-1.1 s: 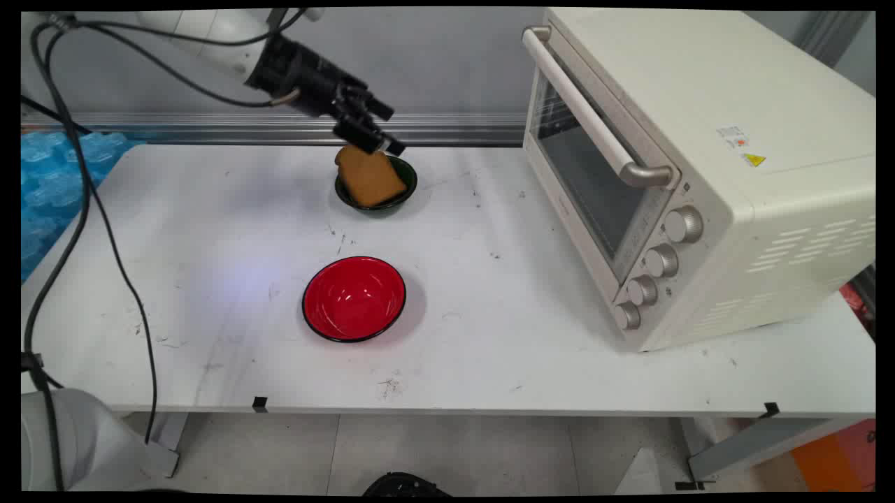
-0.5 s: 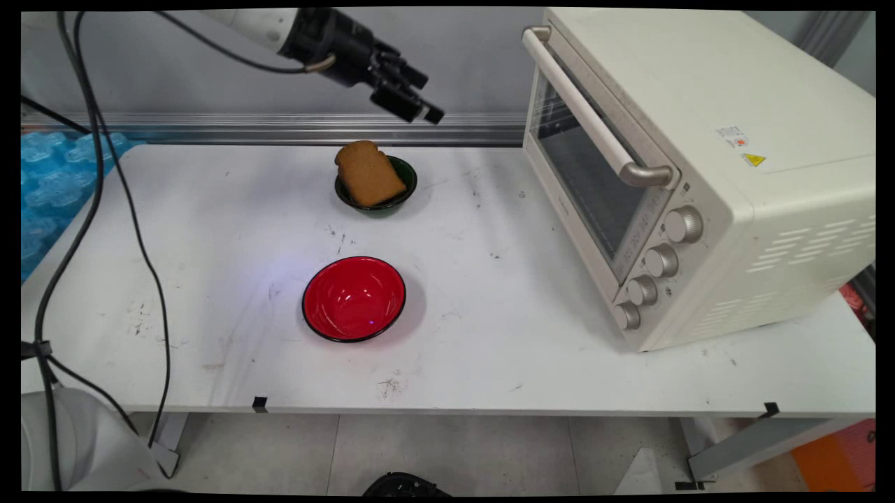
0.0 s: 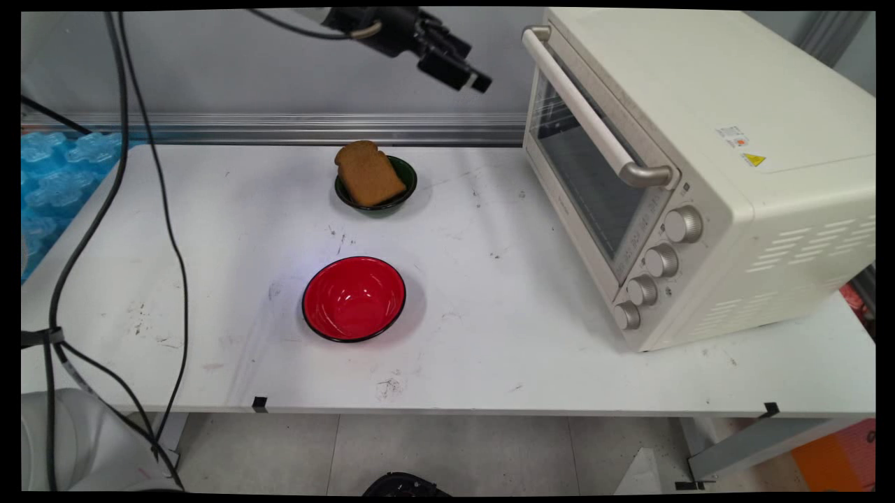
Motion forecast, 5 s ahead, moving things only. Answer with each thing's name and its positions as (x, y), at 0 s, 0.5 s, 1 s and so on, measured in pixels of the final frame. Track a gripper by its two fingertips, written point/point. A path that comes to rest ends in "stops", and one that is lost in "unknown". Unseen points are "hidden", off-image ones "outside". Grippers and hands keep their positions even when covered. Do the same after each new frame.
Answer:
toaster oven glass door with handle: (590, 154) (590, 154) (590, 154) (590, 154) (590, 154) (585, 155) (575, 159) (563, 164) (551, 169) (537, 178) (525, 189)
robot gripper: (487, 85)/(467, 50) (533, 58)/(518, 36) (563, 57)/(552, 45) (576, 68)/(568, 57) (587, 79)/(580, 70) (580, 84)/(573, 76) (559, 94)/(552, 84) (534, 105)/(527, 96) (510, 116)/(503, 106) (482, 136)/(475, 125) (468, 159)/(461, 148)

